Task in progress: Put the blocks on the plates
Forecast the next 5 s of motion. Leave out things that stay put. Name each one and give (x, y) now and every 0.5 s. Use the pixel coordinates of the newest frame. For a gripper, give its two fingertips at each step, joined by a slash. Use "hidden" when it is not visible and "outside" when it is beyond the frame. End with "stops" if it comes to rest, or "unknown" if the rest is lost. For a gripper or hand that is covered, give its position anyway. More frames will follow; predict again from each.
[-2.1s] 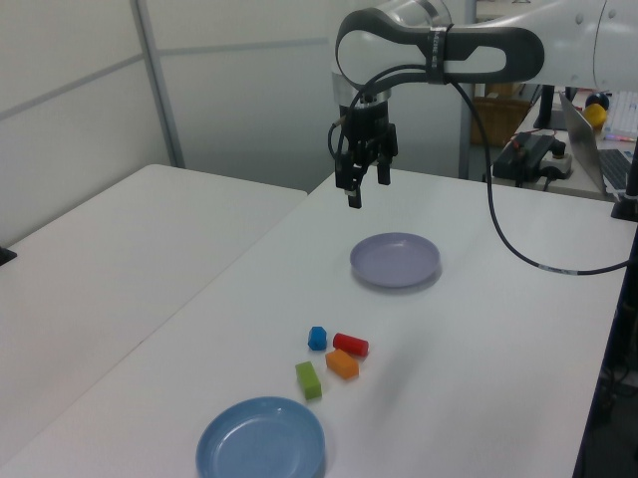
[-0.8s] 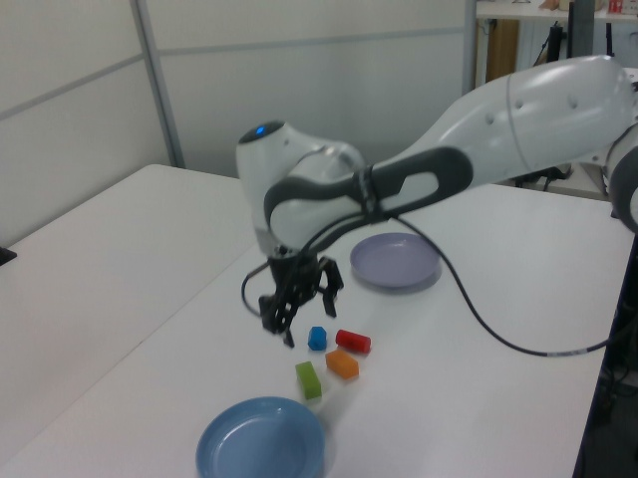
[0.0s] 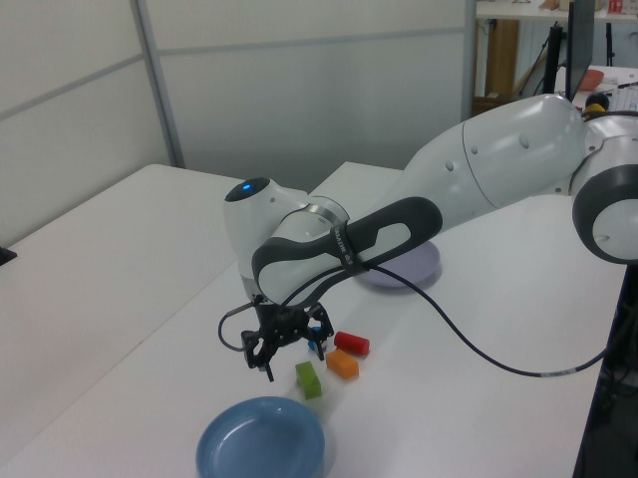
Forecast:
green block: (309, 380) (309, 380) (309, 380) (305, 379) (282, 369) (258, 408) (249, 425) stops
gripper: (319, 359)/(273, 378) (326, 369)/(281, 389) (321, 372)/(290, 385) (311, 375)/(295, 381) (287, 353)/(271, 359) (261, 404)/(245, 414) (248, 413)/(228, 429) (287, 389)/(246, 422) (327, 352)/(286, 378) (343, 349)/(306, 376) (353, 355)/(319, 381)

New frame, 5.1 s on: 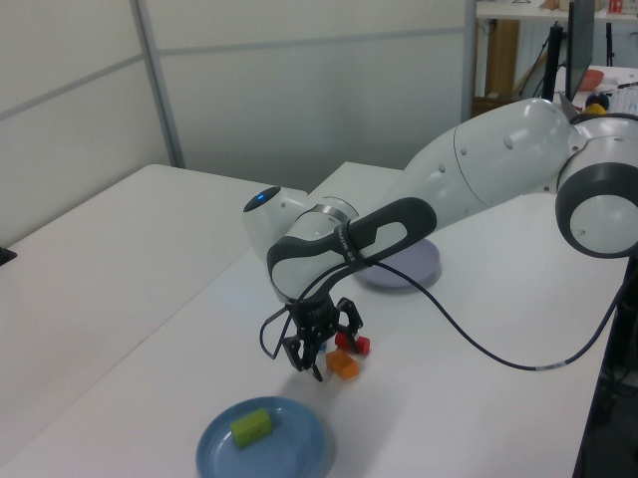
orange block: (342, 364) (338, 366) (320, 371) (283, 395) (273, 427) (266, 442) stops
gripper: (354, 353)/(320, 379) (348, 366)/(331, 379) (330, 368)/(317, 379) (284, 392)/(274, 406) (272, 422)/(270, 439) (266, 417)/(263, 455) (284, 337)/(271, 375) (321, 300)/(311, 331) (318, 312)/(309, 341) (330, 325)/(323, 351) (327, 333)/(323, 346)

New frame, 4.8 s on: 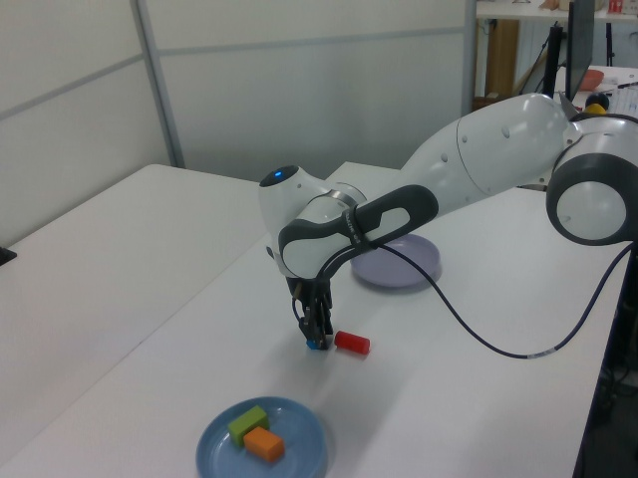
blue block: (316, 339) (318, 313) (352, 264) (377, 257) (381, 256) stops
red cylinder block: (352, 343) (352, 343) (352, 343) (352, 343) (352, 343) (352, 343) (351, 344) (352, 346) (351, 340) (343, 317) (392, 272)
gripper: (329, 333)/(324, 348) (331, 310)/(326, 322) (370, 260)/(365, 270) (388, 256)/(381, 265) (393, 247)/(381, 265) (395, 251)/(376, 271) (354, 322)/(330, 350) (352, 337)/(340, 353) (349, 334)/(341, 345) (336, 314)/(328, 325) (403, 253)/(396, 261)

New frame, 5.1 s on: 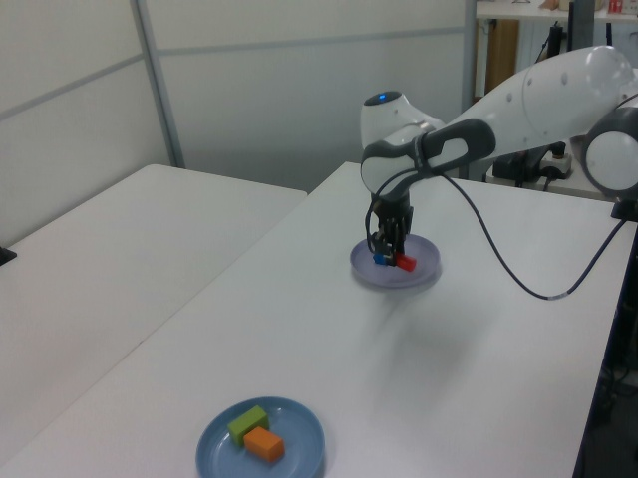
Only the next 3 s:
red cylinder block: (403, 262) (392, 268) stops
gripper: (401, 255)/(394, 263) (390, 261)/(383, 270) (377, 249)/(356, 269) (360, 236)/(332, 261) (392, 177)/(361, 204) (400, 176)/(371, 204) (400, 183)/(375, 207)

